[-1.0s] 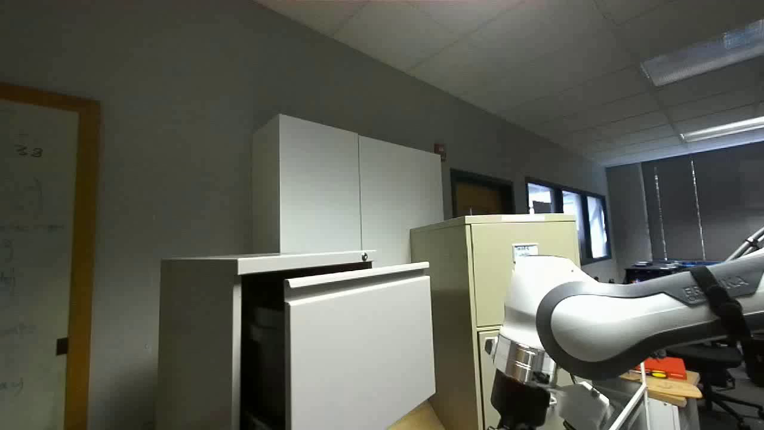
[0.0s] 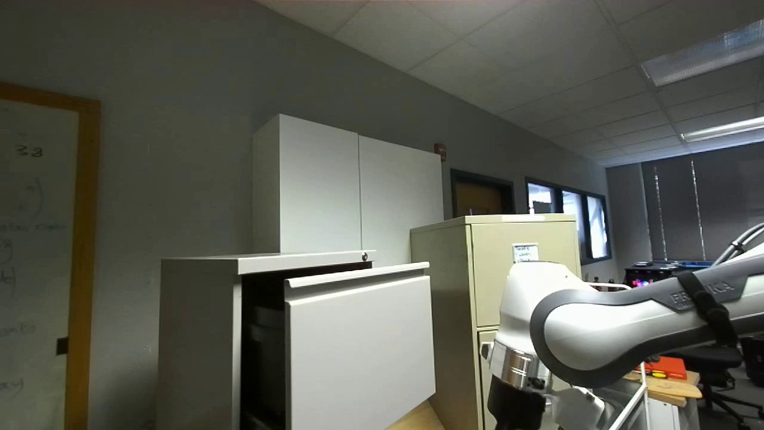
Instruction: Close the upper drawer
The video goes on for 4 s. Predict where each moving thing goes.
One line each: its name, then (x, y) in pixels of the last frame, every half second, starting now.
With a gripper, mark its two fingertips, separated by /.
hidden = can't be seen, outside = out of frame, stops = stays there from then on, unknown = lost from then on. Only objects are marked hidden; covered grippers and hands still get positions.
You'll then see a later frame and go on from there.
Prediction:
light gray cabinet drawer: (346, 349) (346, 349) (346, 349) (346, 349) (346, 349) (346, 349) (341, 349) (330, 348) (317, 347)
gripper: outside (456, 425)/outside (400, 382)/(390, 394) (356, 341)/(355, 341) (336, 310)/(336, 311) (335, 280)/(335, 280) (328, 281)/(327, 282) (312, 303)/(312, 303) (294, 306)/(294, 306)

